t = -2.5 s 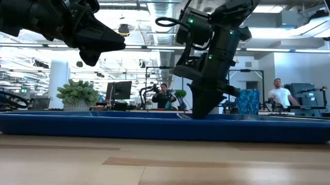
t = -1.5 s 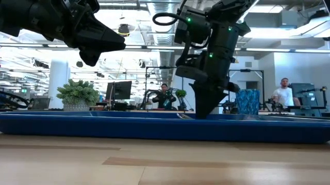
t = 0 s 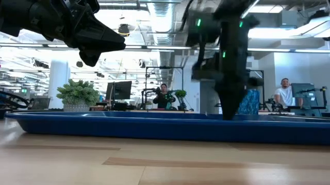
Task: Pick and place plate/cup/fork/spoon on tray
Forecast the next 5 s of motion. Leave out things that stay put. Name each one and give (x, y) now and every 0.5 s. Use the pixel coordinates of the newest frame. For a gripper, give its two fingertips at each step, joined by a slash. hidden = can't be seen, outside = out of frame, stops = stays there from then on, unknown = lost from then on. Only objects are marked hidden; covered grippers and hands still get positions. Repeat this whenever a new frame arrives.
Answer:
blue tray: (186, 126) (186, 126) (186, 126) (186, 126) (186, 126) (187, 126) (188, 126) (188, 126) (188, 126) (183, 126) (176, 126)
metal spoon: hidden (244, 115) (247, 119) (244, 119) (244, 119) (244, 118) (244, 118) (244, 118) (244, 118) (242, 118) (238, 118)
robot's left gripper: (125, 46)/(124, 42) (125, 46)/(124, 43) (124, 51)/(124, 47) (124, 54)/(123, 51) (123, 55)/(123, 52) (123, 58)/(123, 55) (120, 67)/(120, 65) (104, 82)/(104, 81) (71, 115)/(72, 115) (64, 121)/(64, 121) (62, 121)/(62, 121)
robot's right gripper: (225, 119)/(226, 119) (254, 114)/(254, 114) (249, 126)/(252, 126) (250, 121)/(256, 121) (235, 115)/(236, 115) (231, 121)/(232, 120) (260, 97)/(260, 97) (268, 112)/(268, 112) (268, 117)/(269, 117) (257, 121)/(258, 121) (251, 119)/(251, 119)

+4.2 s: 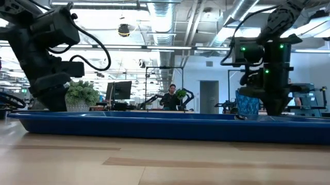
blue tray: (188, 126) (181, 126) (176, 126) (176, 126) (176, 126) (174, 126) stops
metal spoon: (244, 118) (240, 118) (238, 118) (238, 118) (237, 118) (235, 118) stops
blue textured cup: (248, 104) (248, 104) (248, 104) (248, 104) (248, 104) (248, 104) (248, 104) (249, 104) (235, 97) (201, 81) (167, 65)
robot's left gripper: (64, 121)/(65, 121) (63, 122)/(63, 122) (62, 121)/(62, 121) (61, 113)/(61, 113) (63, 111)/(63, 111) (56, 114)/(56, 114) (65, 95)/(65, 94) (70, 87)/(70, 87) (73, 86)/(73, 86) (77, 81)/(77, 81) (75, 81)/(75, 81)
robot's right gripper: (272, 123)/(273, 123) (254, 120)/(255, 120) (250, 119)/(251, 119) (256, 118)/(256, 117) (249, 117)/(249, 117) (241, 95)/(242, 96) (244, 82)/(249, 80) (246, 92)/(251, 90) (248, 100)/(249, 99) (214, 60)/(214, 60) (166, 58)/(166, 58)

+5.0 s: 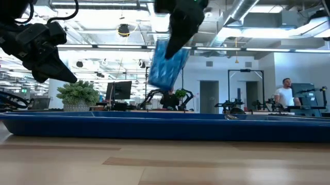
blue textured cup: (167, 65) (152, 87) (149, 92) (146, 93) (143, 94) (143, 95) (143, 95) (143, 95) (143, 95) (137, 94) (126, 92)
robot's left gripper: (75, 81)/(75, 81) (75, 81)/(75, 81) (75, 81)/(75, 81) (75, 81)/(75, 81) (75, 81)/(75, 81) (77, 79)/(77, 79) (82, 63)/(82, 63) (105, 31)/(105, 31) (141, 46)/(140, 44) (146, 71)/(146, 72) (140, 77)/(140, 77)
robot's right gripper: (166, 58)/(166, 58) (151, 84)/(151, 83) (149, 85)/(149, 85) (146, 83)/(146, 83) (144, 79)/(145, 78) (162, 67)/(162, 66) (176, 68)/(176, 68) (189, 59)/(189, 59) stops

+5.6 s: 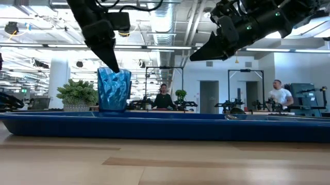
robot's left gripper: (117, 72)/(117, 72) (120, 78)/(120, 78) (121, 77)/(121, 77) (118, 80)/(118, 80) (117, 79)/(118, 78) (121, 49)/(121, 48) (99, 33)/(99, 33) (92, 36)/(92, 36) (91, 38)/(91, 38) (90, 42)/(90, 42) (89, 44)/(89, 44)
robot's right gripper: (190, 58)/(190, 58) (190, 57)/(190, 57) (190, 57)/(190, 57) (190, 57)/(190, 57) (190, 57)/(190, 57) (190, 57)/(190, 58) (197, 61)/(197, 61) (289, 77)/(288, 78) outside outside outside

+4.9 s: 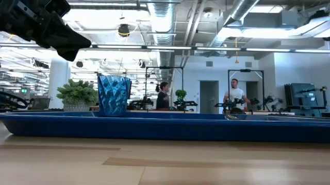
blue plate: hidden hidden hidden hidden hidden hidden hidden (324, 41) (302, 36) (263, 25) (205, 15)

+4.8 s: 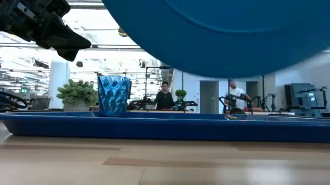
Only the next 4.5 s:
blue plate: (224, 13) (180, 42) (157, 75) (148, 93) (148, 98) (152, 102) (156, 106) (158, 113) (155, 114) (155, 116)
robot's right gripper: outside outside (179, 64)/(178, 63) (166, 79)/(166, 78) (173, 90)/(173, 90) (170, 93)/(169, 93) (177, 101)/(176, 101) (178, 111)/(176, 111) (170, 110)/(167, 110) (184, 98)/(177, 99)

